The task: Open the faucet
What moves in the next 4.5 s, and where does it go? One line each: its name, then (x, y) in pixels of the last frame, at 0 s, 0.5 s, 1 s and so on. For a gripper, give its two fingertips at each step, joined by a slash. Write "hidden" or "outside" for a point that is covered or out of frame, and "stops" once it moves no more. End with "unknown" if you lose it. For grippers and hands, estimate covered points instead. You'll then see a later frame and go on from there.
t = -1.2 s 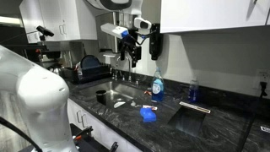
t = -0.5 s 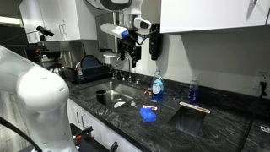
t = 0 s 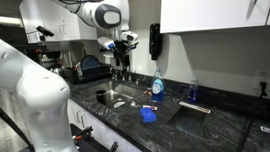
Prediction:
black robot gripper: (118, 66)/(125, 71) (120, 67)/(127, 71) (123, 69)/(130, 71) (126, 71)/(134, 71) (130, 72)/(137, 71) (134, 74)/(140, 72) (136, 75)/(143, 73) (138, 77)/(145, 76) (138, 79)/(144, 78) (137, 79)/(142, 81)

